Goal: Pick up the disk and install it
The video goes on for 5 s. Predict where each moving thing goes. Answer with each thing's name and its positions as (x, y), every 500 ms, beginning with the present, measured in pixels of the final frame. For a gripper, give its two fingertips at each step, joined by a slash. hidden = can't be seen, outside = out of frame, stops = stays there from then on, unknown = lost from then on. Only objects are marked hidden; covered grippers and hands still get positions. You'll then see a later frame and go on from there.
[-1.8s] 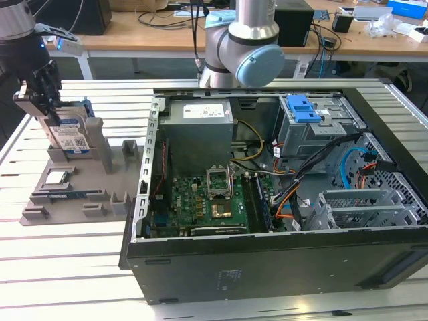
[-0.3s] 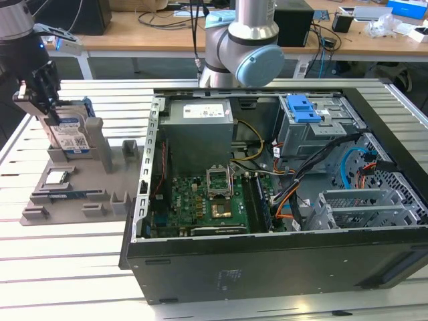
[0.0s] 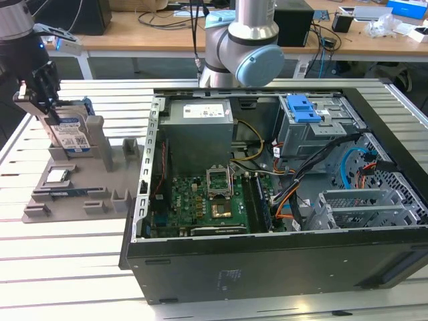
hard disk in blue caddy: (70, 128) (70, 128) (70, 128) (70, 128) (70, 128) (68, 123) (64, 117) (61, 111) (60, 107) (57, 102) (55, 96)
robot gripper: (53, 124)/(56, 117) (53, 124)/(56, 117) (53, 124)/(56, 117) (53, 124)/(56, 117) (52, 124)/(56, 117) (50, 120)/(53, 112) (46, 113)/(50, 106) (43, 107)/(46, 99) (40, 102)/(44, 95) (38, 96)/(42, 89) (34, 89)/(38, 82)

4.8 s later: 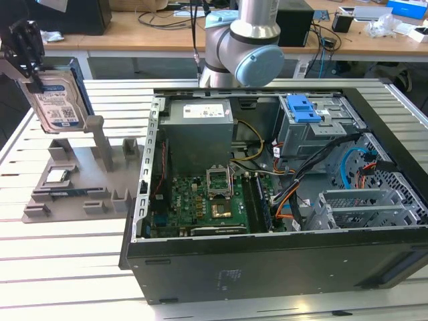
hard disk in blue caddy: (56, 100) (53, 91) (50, 82) (46, 73) (42, 63) (32, 42) (28, 32) (26, 22) (38, 22) (50, 22) (62, 22)
robot gripper: (36, 93)/(40, 86) (32, 84)/(36, 77) (27, 75)/(31, 68) (21, 65)/(25, 58) (15, 54)/(19, 47) (3, 29)/(8, 22) outside outside outside outside (40, 3)/(44, 0)

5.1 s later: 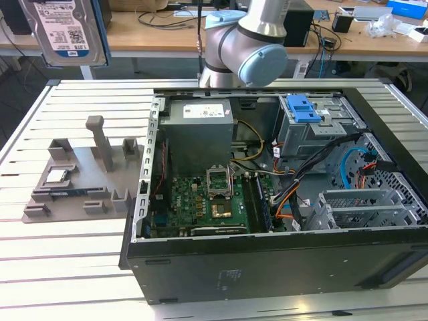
hard disk in blue caddy: (64, 22) (76, 23) (90, 24) (106, 26) (124, 28) (143, 30) (163, 30) (182, 31) (202, 31) (215, 32) (231, 35)
robot gripper: (40, 3)/(44, 0) (53, 3)/(57, 0) (68, 4)/(71, 0) (84, 7)/(87, 1) (102, 9)/(104, 3) (122, 11)/(124, 5) (143, 11)/(145, 5) (164, 12)/(166, 6) (185, 13)/(186, 7) (199, 14)/(200, 8) (217, 17)/(217, 11)

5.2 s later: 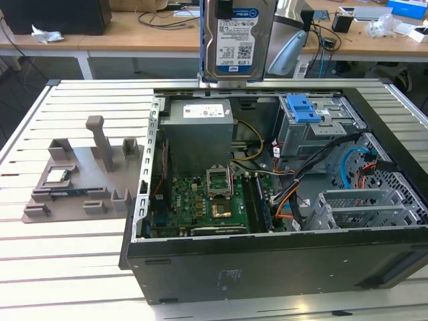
hard disk in blue caddy: (237, 37) (243, 42) (250, 47) (258, 52) (265, 56) (272, 61) (279, 68) (286, 75) (292, 82) (300, 93) (309, 104)
robot gripper: (224, 19)/(223, 12) (230, 23)/(229, 16) (237, 28)/(236, 21) (245, 35)/(244, 27) (251, 39)/(250, 31) (258, 45)/(256, 37) (266, 54)/(263, 44) (272, 62)/(270, 52) (278, 70)/(276, 59) (287, 81)/(283, 70) (295, 93)/(292, 81)

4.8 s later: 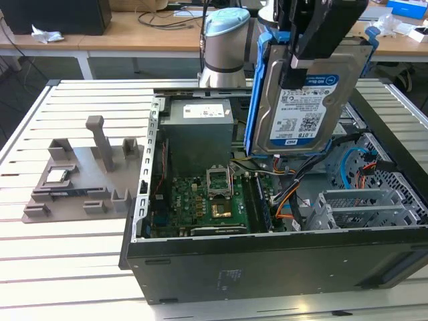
hard disk in blue caddy: (305, 99) (315, 110) (324, 118) (332, 122) (351, 123) (369, 125) (390, 126) (408, 129) (416, 130) stops
robot gripper: (292, 88)/(288, 76) (301, 101)/(297, 88) (310, 110)/(306, 96) (319, 116)/(314, 102) (340, 117)/(335, 103) (362, 119)/(356, 104) (386, 121)/(379, 106) (406, 125)/(399, 111) (416, 127)/(408, 113) stops

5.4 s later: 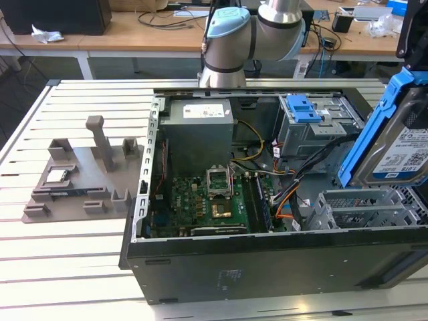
hard disk in blue caddy: (418, 130) (418, 131) (417, 134) (414, 139) (409, 146) (404, 152) (401, 154) (399, 155) (395, 157) (392, 161) (389, 165)
robot gripper: (418, 128)/(410, 113) (418, 129)/(410, 114) (417, 133)/(409, 118) (414, 138)/(406, 123) (409, 145)/(401, 130) (404, 151)/(397, 136) (401, 153)/(394, 138) (398, 153)/(391, 139) (394, 155)/(387, 140) (390, 158)/(384, 144) (386, 163)/(380, 149)

